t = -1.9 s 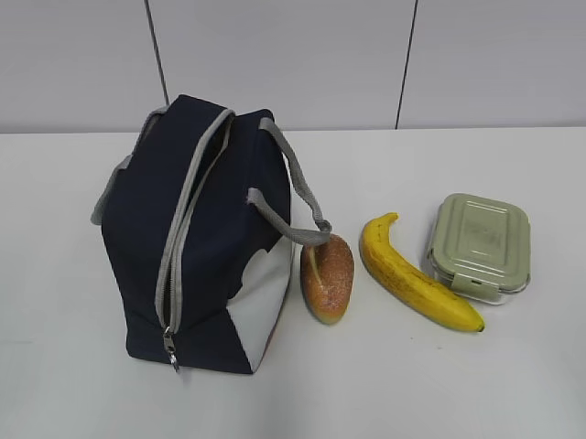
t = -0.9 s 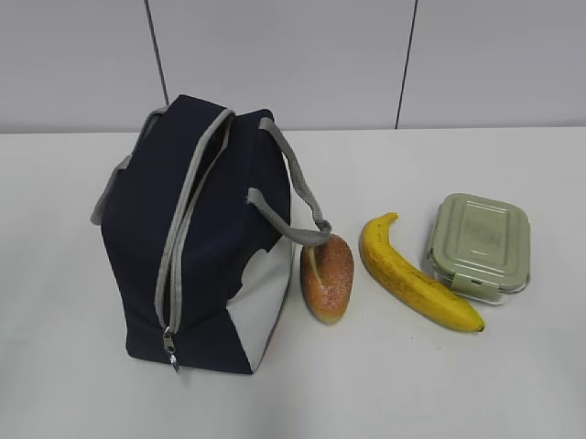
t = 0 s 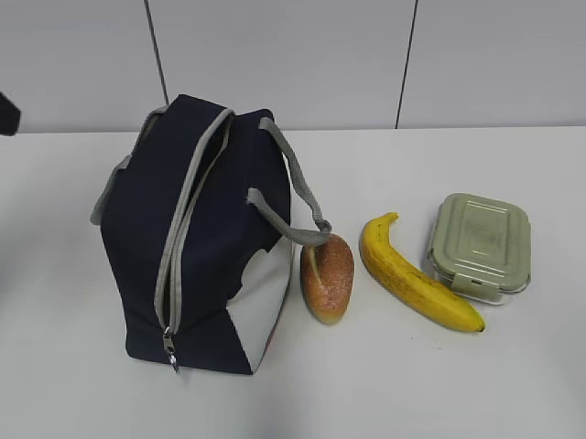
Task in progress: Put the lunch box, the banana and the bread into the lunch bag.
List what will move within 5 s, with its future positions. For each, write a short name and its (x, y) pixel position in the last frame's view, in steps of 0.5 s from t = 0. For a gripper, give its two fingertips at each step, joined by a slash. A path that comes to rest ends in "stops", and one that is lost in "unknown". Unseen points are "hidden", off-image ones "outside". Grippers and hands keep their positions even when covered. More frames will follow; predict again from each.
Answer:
navy lunch bag: (200, 234) (200, 234) (205, 236) (210, 235) (211, 234) (211, 234) (210, 235) stops
robot's left gripper: outside/(18, 123) (107, 129)/(138, 120) (152, 173)/(182, 166) (170, 171)/(171, 171) (181, 168)/(182, 168) (180, 169)/(180, 169) (178, 169)/(179, 169) (174, 171)/(174, 171) stops
robot's right gripper: outside outside outside outside outside outside outside (527, 239)/(576, 260) (510, 237)/(552, 259) (511, 244)/(551, 266) (500, 251)/(538, 274)

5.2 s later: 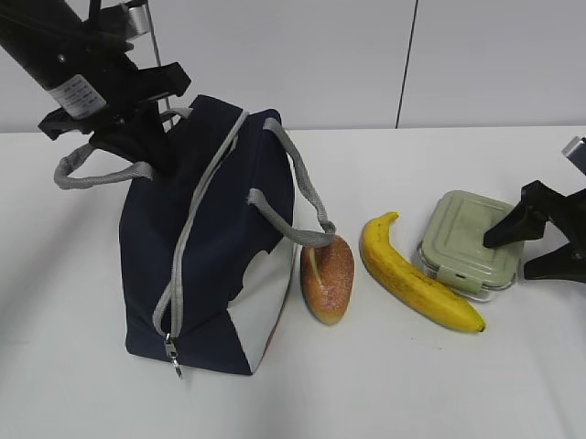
navy lunch bag: (206, 236) (206, 236) (206, 236) (206, 236) (206, 236) (210, 234) (217, 230) (226, 224) (238, 214) stops
green-lidded lunch box: (471, 244) (460, 240) (453, 235) (451, 232) (451, 231) (448, 204) (443, 154) (420, 117) (350, 116) (311, 148) (285, 174)
robot's left gripper: (173, 171)/(173, 171) (173, 171)/(173, 171) (173, 171)/(173, 171) (173, 171)/(173, 171) (173, 171)/(173, 171) (173, 171)/(173, 171) (176, 170)/(176, 170) (213, 146)/(213, 146) (223, 136)/(223, 136) stops
robot's right gripper: (486, 248)/(520, 272) (467, 241)/(497, 267) (462, 226)/(488, 254) (463, 214)/(488, 244) (463, 216)/(489, 244) (459, 225)/(476, 246) (460, 207)/(475, 225) (451, 61)/(459, 85) (346, 80)/(359, 101) (339, 131)/(356, 148) (298, 154)/(320, 169)

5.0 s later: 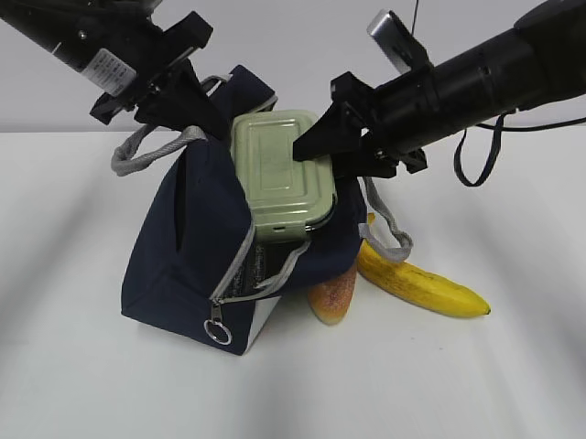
navy lunch bag: (240, 212) (235, 211) (222, 214) (222, 214) (222, 215) (221, 215) (220, 214) (207, 219) (191, 225) (185, 227) (185, 227)
green-lidded lunch box: (283, 176) (260, 200) (229, 210) hidden hidden hidden (216, 240) hidden hidden hidden hidden
robot's left gripper: (224, 134)/(224, 134) (230, 130)/(230, 130) (211, 150)/(211, 150) (210, 152)/(210, 152) (208, 154)/(208, 154) (208, 154)/(208, 154) (207, 155)/(207, 155) (198, 160)/(199, 160) (158, 176)/(158, 176) (159, 176)/(159, 176) (166, 174)/(166, 174)
robot's right gripper: (295, 158)/(317, 173) (270, 167)/(291, 183) (229, 198)/(252, 212) (225, 222)/(248, 235) (217, 224)/(245, 242) (223, 202)/(253, 216) (248, 149)/(281, 156) (308, 140)/(342, 136) (354, 188)/(386, 175) (394, 249)/(416, 225) (395, 256)/(411, 230)

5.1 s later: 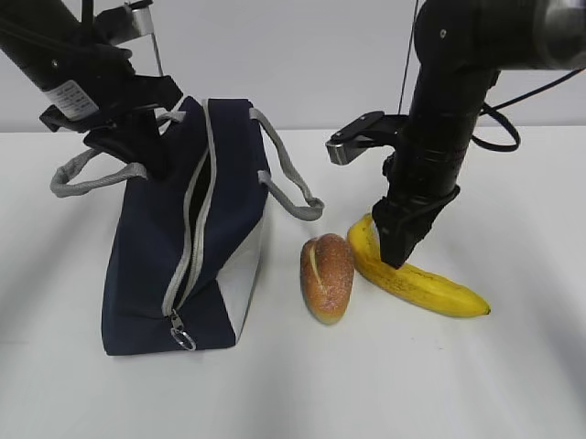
navy lunch bag: (185, 227) (185, 227) (185, 227) (185, 227) (185, 226) (191, 220) (203, 212) stops
yellow banana: (412, 273) (412, 274) (412, 275) (408, 214) (379, 122) (264, 123) (226, 183) (223, 203) (213, 209) (190, 234) (190, 234)
robot's left gripper: (167, 173)/(167, 173) (167, 173)/(167, 173) (167, 173)/(167, 173) (167, 174)/(167, 174) (167, 174)/(167, 174) (165, 152)/(165, 152) stops
robot's right gripper: (392, 263)/(409, 237) (385, 288)/(401, 264) (385, 293)/(399, 274) (379, 250)/(392, 236) (344, 109)/(364, 104) (224, 78)/(247, 91) (219, 175)/(242, 185) (182, 160)/(202, 177) (172, 153)/(209, 183) (228, 134)/(267, 144) (321, 146)/(366, 143)

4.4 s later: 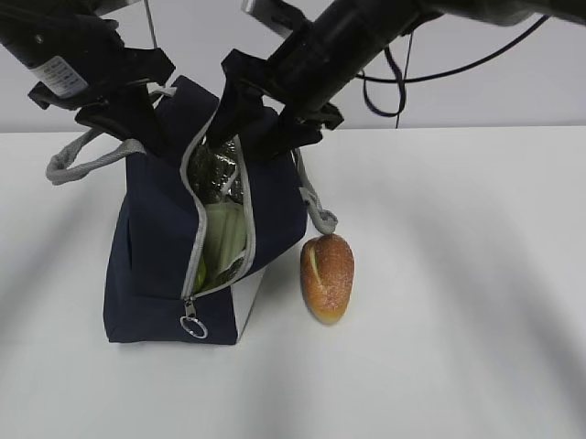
navy lunch bag: (201, 212) (201, 212) (200, 212) (199, 212) (197, 212) (196, 212) (193, 213) (187, 214) (182, 216) (188, 216) (194, 215)
green-lidded lunch box: (207, 249) (207, 249) (207, 249) (206, 249) (203, 249) (201, 249) (199, 250) (194, 251) hidden (192, 252) (196, 252)
brown bread roll: (327, 278) (327, 278) (327, 278) (326, 278) (323, 279) (356, 283) (344, 234) (282, 155) (226, 159) (216, 116) (225, 159)
robot's right gripper: (217, 141)/(255, 153) (312, 124)/(356, 121) (358, 257)/(403, 248) (316, 272)/(370, 272) (302, 265)/(348, 269) (326, 276)/(357, 274) (405, 219)/(437, 206) (266, 133)/(298, 140) (217, 137)/(247, 154) (208, 87)/(238, 104) (219, 143)/(247, 156)

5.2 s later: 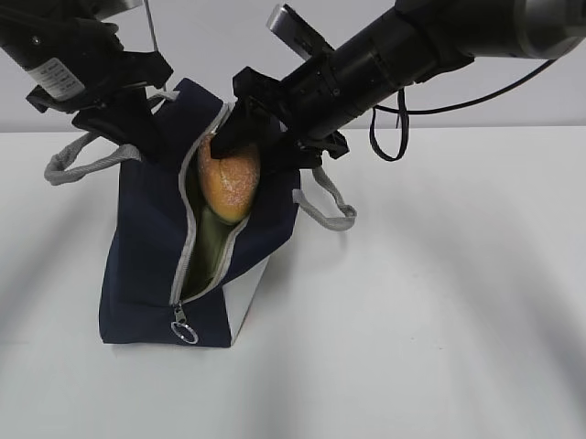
navy lunch bag: (196, 215) (195, 215) (194, 215) (195, 214) (242, 199) (291, 186) (299, 186) (308, 181) (312, 197) (312, 211) (308, 215)
brown bread roll: (229, 176) (224, 203) (223, 215) (224, 211) (260, 187) hidden hidden hidden (320, 195) (326, 204) (321, 206)
robot's left gripper: (161, 155)/(161, 155) (161, 155)/(161, 155) (161, 155)/(161, 155) (161, 155)/(161, 155) (210, 147)/(210, 147) (300, 121)/(300, 121) (304, 155)/(304, 155) (291, 149)/(291, 149) (286, 137)/(286, 137) (285, 149)/(285, 149) (258, 158)/(298, 158)
robot's right gripper: (215, 153)/(251, 169) (224, 135)/(271, 145) (266, 147)/(310, 148) (264, 176)/(275, 178) (281, 153)/(281, 153) (343, 113)/(343, 113) (344, 133)/(344, 133) (345, 113)/(345, 113) (360, 147)/(360, 147) (369, 162)/(369, 162) (347, 165)/(375, 161)

